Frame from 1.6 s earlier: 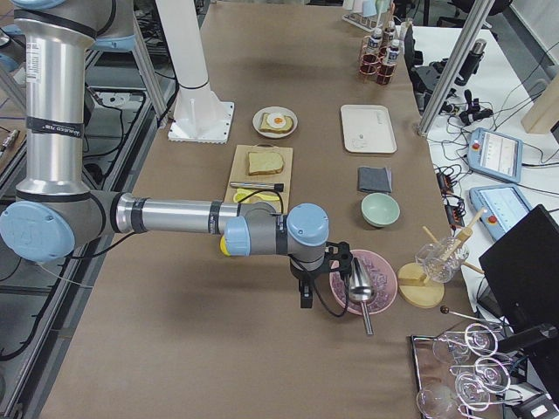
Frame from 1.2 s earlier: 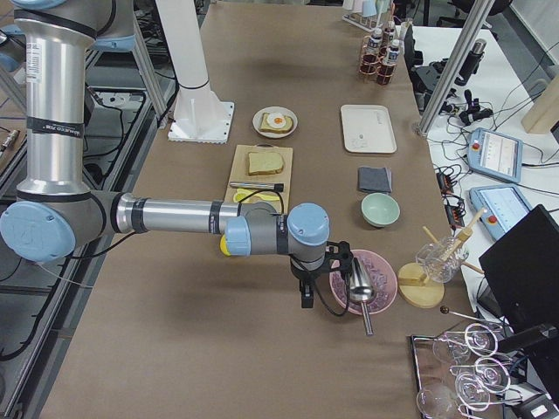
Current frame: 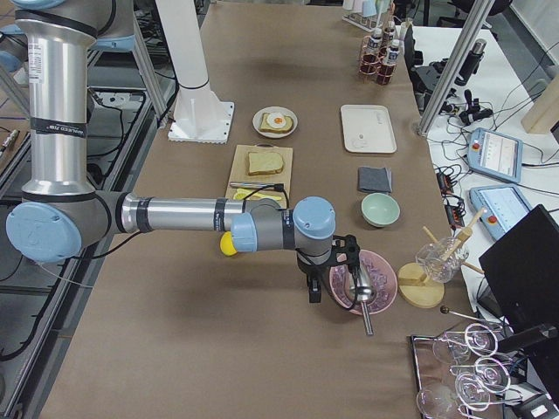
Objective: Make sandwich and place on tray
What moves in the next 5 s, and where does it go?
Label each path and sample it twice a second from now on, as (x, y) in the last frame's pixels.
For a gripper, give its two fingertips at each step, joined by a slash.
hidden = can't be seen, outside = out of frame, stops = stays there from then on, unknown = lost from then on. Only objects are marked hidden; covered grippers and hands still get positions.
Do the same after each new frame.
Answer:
robot's left gripper: outside outside outside outside outside (330, 10)/(329, 15) (328, 38)/(327, 41) (329, 49)/(330, 51) stops
robot's right gripper: (311, 266)/(314, 296) (312, 267)/(314, 298) (313, 263)/(316, 293) (317, 239)/(322, 267) (318, 208)/(325, 234) (318, 190)/(328, 214) (319, 166)/(326, 189) (312, 153)/(316, 176) (294, 150)/(297, 171) (276, 155)/(280, 175) (269, 156)/(273, 175)

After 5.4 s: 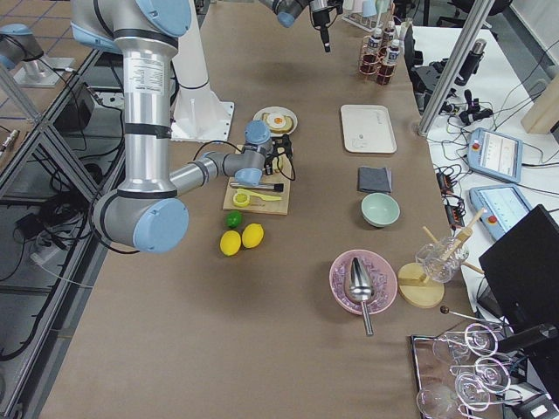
plain bread slice: (266, 163) (266, 163) (266, 163) (266, 163) (266, 163) (268, 157) (271, 150) (273, 142) (274, 133) (274, 125) (275, 122)
robot's right gripper: (267, 160)/(269, 172) (265, 160)/(267, 172) (265, 161)/(267, 173) (265, 165)/(267, 171) (266, 168)/(266, 168) (271, 160)/(271, 160) (278, 144)/(278, 145) (278, 125)/(278, 126) (273, 119)/(273, 120) (275, 118)/(275, 119) (277, 123)/(277, 123)

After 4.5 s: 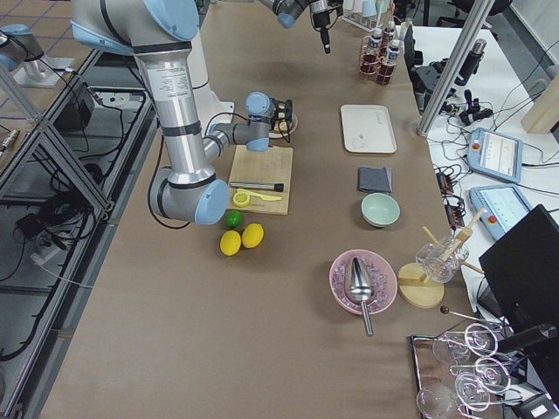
robot's left gripper: (327, 51)/(328, 53) (327, 51)/(328, 53) (327, 51)/(328, 53) (326, 53)/(327, 55) (319, 68)/(320, 68) (304, 85)/(305, 87) (288, 96)/(287, 100) (279, 104)/(278, 106) stops
robot's right gripper: (275, 118)/(275, 118) (277, 123)/(277, 123) (278, 120)/(278, 128) (282, 107)/(281, 127) (295, 109)/(291, 129) (308, 131)/(303, 152) (310, 141)/(306, 162) stops

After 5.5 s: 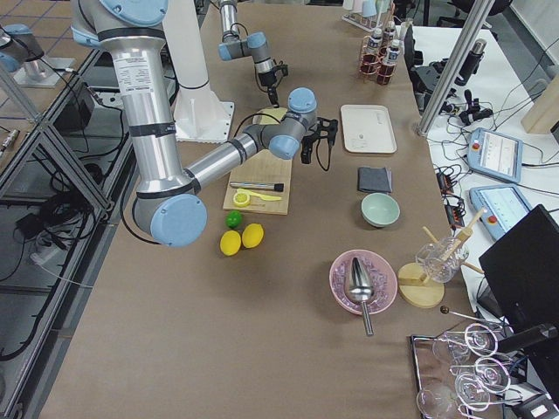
plain bread slice: (276, 118) (284, 112) (293, 105) (323, 103) (346, 105) (356, 110) (367, 116) stops
round white plate: (275, 122) (283, 116) (291, 111) (321, 108) (345, 110) (355, 116) (366, 122) stops
bread slice with fried egg: (276, 123) (284, 117) (293, 111) (323, 108) (346, 110) (356, 116) (367, 121) stops
robot's left gripper: (278, 110)/(278, 111) (279, 108)/(279, 108) (289, 102)/(289, 102) (314, 98)/(314, 98) (345, 100)/(345, 101) (357, 105)/(357, 105) (355, 111)/(355, 111) (353, 111)/(356, 112) (353, 93)/(362, 96) (352, 68)/(358, 72) (352, 52)/(357, 55)
robot's right gripper: (312, 141)/(308, 162) (312, 141)/(308, 162) (312, 141)/(308, 162) (312, 141)/(308, 162) (313, 141)/(309, 162) (314, 142)/(310, 163) (315, 142)/(311, 163) (317, 142)/(313, 163) (320, 139)/(316, 160) (332, 138)/(332, 159) (336, 154)/(338, 175)

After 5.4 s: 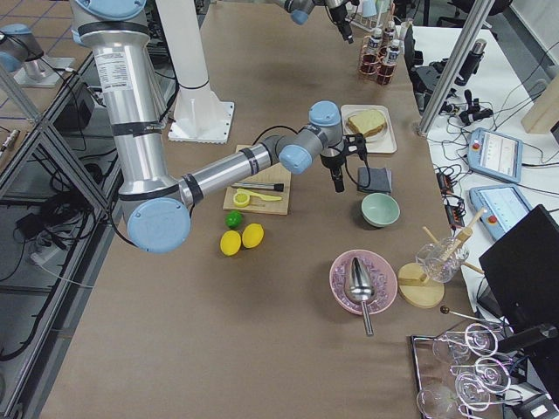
robot's left gripper: (347, 39)/(351, 42) (337, 26)/(339, 28) (332, 15)/(331, 17) (325, 8)/(324, 11) (322, 3)/(320, 6) outside outside stops
robot's right gripper: (336, 170)/(340, 191) (337, 182)/(341, 203) (333, 209)/(338, 231) (325, 227)/(332, 250) (319, 236)/(327, 259) (311, 252)/(319, 277) (303, 263)/(309, 289) (304, 262)/(310, 289) (303, 260)/(310, 287) (307, 260)/(313, 287) (306, 256)/(310, 284)

